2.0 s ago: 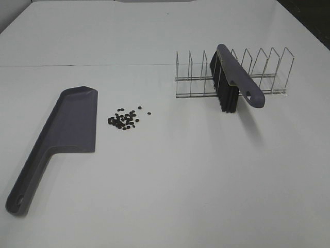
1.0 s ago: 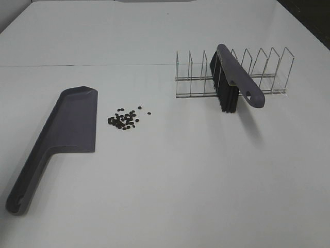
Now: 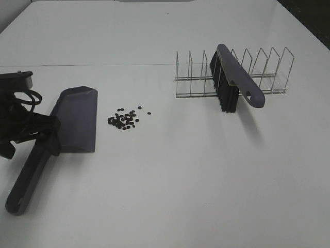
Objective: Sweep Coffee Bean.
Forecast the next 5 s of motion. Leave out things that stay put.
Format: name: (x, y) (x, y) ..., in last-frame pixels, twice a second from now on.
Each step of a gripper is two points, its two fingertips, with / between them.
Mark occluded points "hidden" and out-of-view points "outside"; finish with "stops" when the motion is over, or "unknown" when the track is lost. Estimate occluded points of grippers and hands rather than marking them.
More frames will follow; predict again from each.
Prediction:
left gripper: (11, 158)/(57, 155) (16, 167)/(57, 165) (24, 168)/(51, 168) (28, 167)/(47, 167) stops
right gripper: outside outside outside outside outside (288, 45)/(329, 52) (247, 33)/(290, 39) (220, 41)/(260, 45) (214, 62)/(251, 65) (216, 73)/(250, 75) (225, 78)/(251, 79)

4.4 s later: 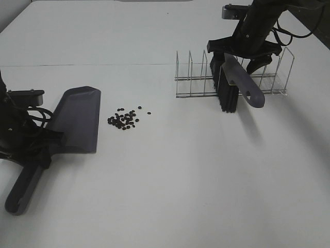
gray dustpan: (60, 138) (60, 138) (60, 138) (60, 139) (60, 140) (59, 141) (56, 143) (54, 142) (57, 140) (61, 137) (65, 135)
gray hand brush with black bristles: (233, 80) (233, 80) (234, 80) (251, 56) (270, 52) (288, 49) (283, 107) (233, 106) (204, 109) (176, 114) (147, 118)
left gripper: (28, 167)/(47, 167) (28, 167)/(47, 167) (28, 167)/(47, 167) (27, 167)/(47, 168) (25, 168)/(45, 169) (22, 169)/(42, 170) (16, 170)/(35, 173) (14, 169)/(32, 171) (19, 165)/(37, 168) (25, 162)/(43, 165) (31, 158)/(49, 162)
right gripper: (214, 72)/(249, 74) (224, 78)/(251, 79) (228, 78)/(248, 78) (239, 53)/(259, 49) (256, 48)/(278, 44) (274, 46)/(298, 41) (267, 106)/(290, 101) (206, 102)/(227, 95) (179, 106)/(198, 99) (154, 110)/(172, 103) (129, 115)/(145, 107)

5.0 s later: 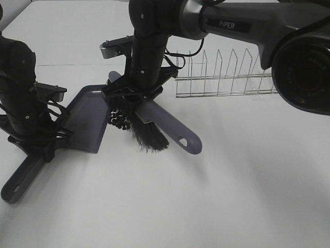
gray dustpan: (65, 135) (65, 135) (65, 135) (65, 135) (65, 135) (65, 135) (65, 135) (66, 135) (68, 134) (68, 131) (64, 128)
gray hand brush with black bristles: (147, 118) (118, 114) (121, 106) (139, 96) (156, 86) (140, 104) (118, 122) (122, 107) (157, 83) (190, 52) (239, 44)
pile of dark coffee beans: (120, 119) (87, 121) (76, 121) (76, 121) (75, 121) (75, 121) (75, 121) (74, 122) (75, 121) (74, 118) (70, 115)
right gripper: (129, 115)/(145, 107) (102, 110)/(119, 103) (105, 103)/(121, 96) (123, 96)/(138, 87) (140, 88)/(155, 79) (122, 103)/(138, 95) (99, 119)/(117, 112) (105, 105)/(124, 98) (140, 80)/(159, 73) (171, 47)/(191, 40) (219, 40)/(242, 35)

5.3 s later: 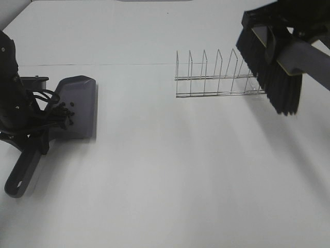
gray dustpan: (57, 126) (60, 123) (63, 121) (63, 121) (63, 121) (63, 121) (63, 121) (63, 123) (68, 123) (80, 121) (82, 124)
gray hand brush with black bristles: (288, 62) (280, 92) (268, 107) (251, 101) (244, 94) (239, 87) (236, 84) (232, 84) stops
pile of dark coffee beans: (63, 113) (65, 110) (68, 109) (69, 109) (69, 109) (69, 109) (68, 109) (68, 111) (72, 111) (82, 111) (84, 114)
left gripper: (25, 153)/(44, 154) (29, 151)/(48, 152) (31, 149)/(51, 150) (31, 149)/(51, 150) (31, 149)/(51, 150) (31, 149)/(51, 150) (31, 150)/(50, 151) (31, 151)/(51, 152) (37, 152)/(57, 152) (49, 150)/(69, 150) (45, 150)/(79, 150)
right gripper: (269, 62)/(293, 58) (260, 90)/(283, 86) (248, 104)/(269, 100) (236, 98)/(255, 94) (230, 92)/(249, 89) (226, 83)/(246, 81) (221, 80)/(245, 78) (212, 67)/(247, 66) (215, 17)/(253, 17) (227, 6)/(269, 7) (237, 11)/(281, 11)

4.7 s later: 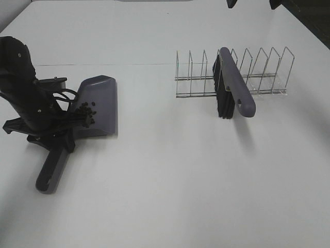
left gripper: (52, 151)/(71, 152) (41, 150)/(82, 149) outside outside outside outside outside outside outside outside outside
right gripper: (230, 8)/(273, 9) (240, 12)/(285, 13) outside outside outside outside outside outside outside outside outside

